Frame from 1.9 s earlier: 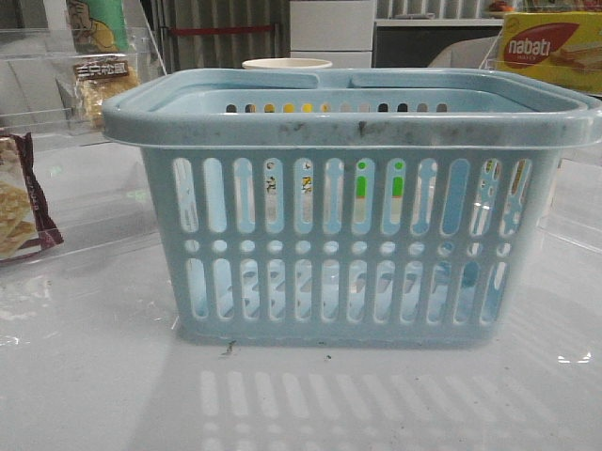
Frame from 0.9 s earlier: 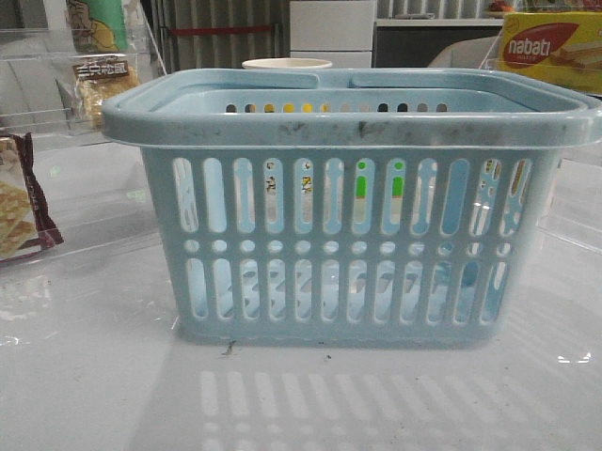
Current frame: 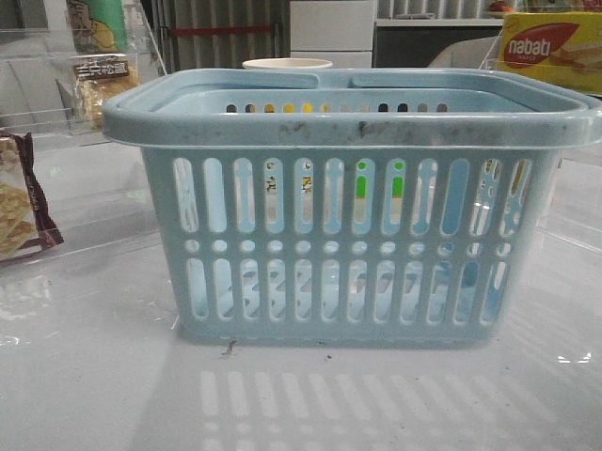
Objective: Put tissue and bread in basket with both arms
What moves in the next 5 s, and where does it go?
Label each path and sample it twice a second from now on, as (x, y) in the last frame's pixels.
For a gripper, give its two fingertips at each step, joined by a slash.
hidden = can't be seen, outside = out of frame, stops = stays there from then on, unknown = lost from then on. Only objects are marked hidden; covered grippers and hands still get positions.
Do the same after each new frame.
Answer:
right gripper: outside outside outside outside outside outside outside (591, 77)/(600, 79) outside outside (379, 58)/(420, 62)

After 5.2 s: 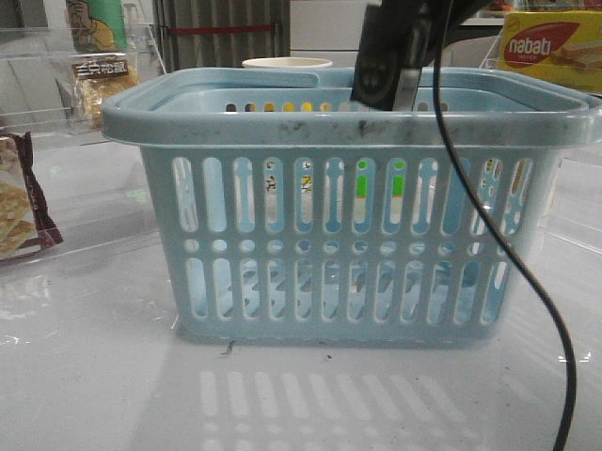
black tissue pack: (389, 64) (439, 276) (429, 287) stops
left gripper: outside outside outside outside outside outside outside outside (47, 54)/(8, 50) (108, 89)/(41, 83) (103, 91)/(71, 91)
right gripper: (379, 58)/(420, 62) (362, 80)/(435, 77) outside outside outside outside outside outside outside outside outside

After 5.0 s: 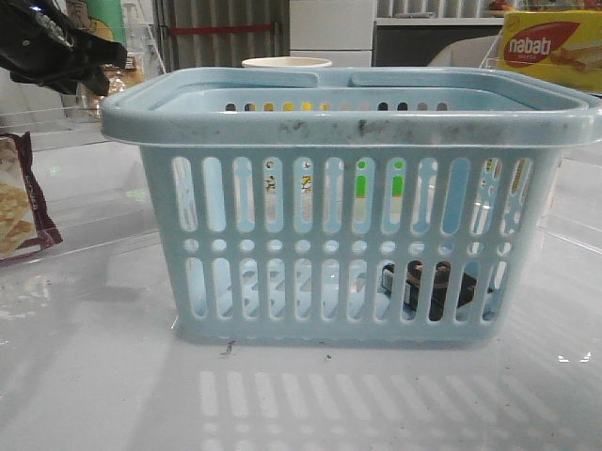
bread in clear wrapper: (110, 86) (102, 73) (74, 2) (217, 0) (271, 113) (279, 235) (295, 247) stops
left gripper: (103, 91)/(71, 91) (86, 67)/(69, 67) outside outside outside (296, 101)/(257, 93) outside outside outside outside outside

